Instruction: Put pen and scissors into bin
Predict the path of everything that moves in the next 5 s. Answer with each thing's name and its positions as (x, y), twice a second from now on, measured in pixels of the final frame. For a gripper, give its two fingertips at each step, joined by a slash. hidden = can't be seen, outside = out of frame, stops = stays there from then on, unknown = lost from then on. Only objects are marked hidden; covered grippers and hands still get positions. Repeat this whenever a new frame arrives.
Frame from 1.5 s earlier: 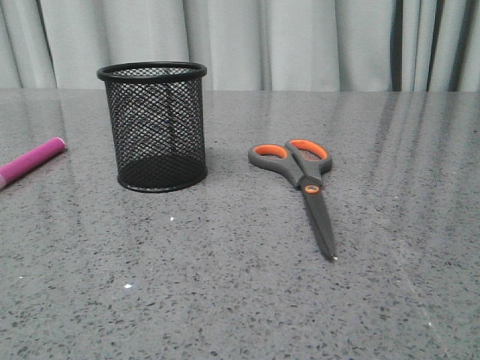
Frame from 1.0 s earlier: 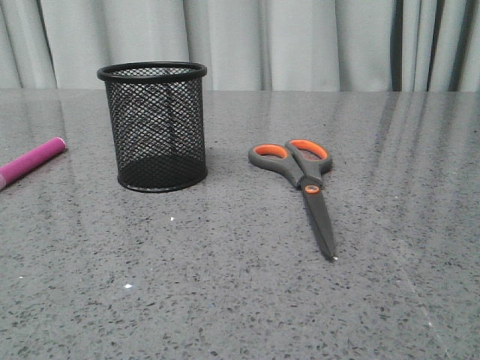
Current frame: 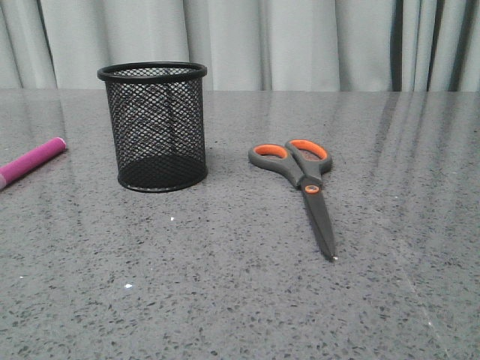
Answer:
robot's left gripper: outside outside outside outside outside outside outside outside/(5, 114) (18, 167)/(52, 162) (23, 172)/(55, 169) (37, 173)/(67, 176)

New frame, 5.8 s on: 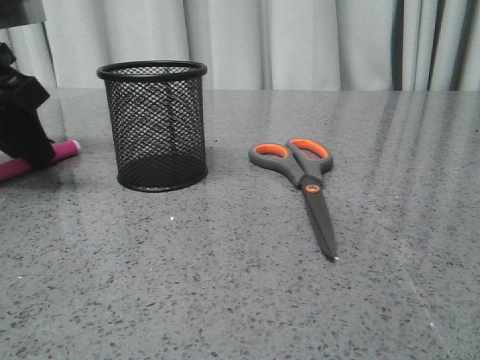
pink pen: (33, 160) (76, 97) (119, 34) (163, 49) (162, 76) (162, 104) (162, 110) stops
robot's left gripper: (53, 187)/(60, 187) (47, 39)/(54, 37) outside (203, 51)/(211, 50) (207, 66)/(216, 66) (184, 22)/(224, 18) outside outside outside outside outside
robot's right gripper: outside outside outside outside outside outside outside outside outside (396, 7)/(447, 19) (306, 135)/(357, 131)

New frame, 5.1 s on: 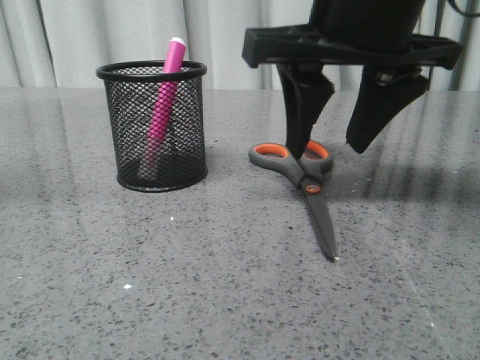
grey and orange scissors: (305, 182) (305, 182) (305, 180) (306, 173) (295, 51) (218, 2) (157, 7) (153, 27) (156, 51) (161, 66) (148, 71)
robot's right gripper: (304, 149)/(354, 144) (285, 174)/(333, 170) (281, 178)/(325, 174) (294, 173)/(315, 170) outside outside outside outside (134, 11)/(156, 13) (139, 39)/(160, 40) (136, 40)/(164, 41)

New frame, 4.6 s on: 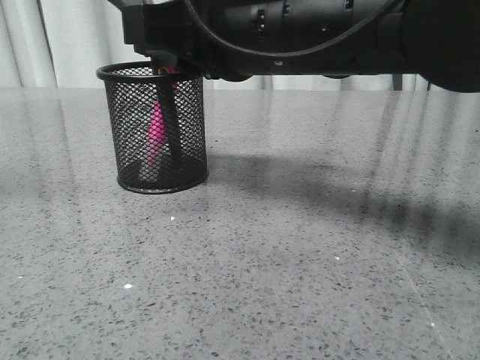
grey and orange scissors: (162, 69) (144, 72) (135, 74) (138, 76) stops
robot's right gripper: (139, 40)/(161, 40) (133, 41)/(167, 42) outside outside outside stops

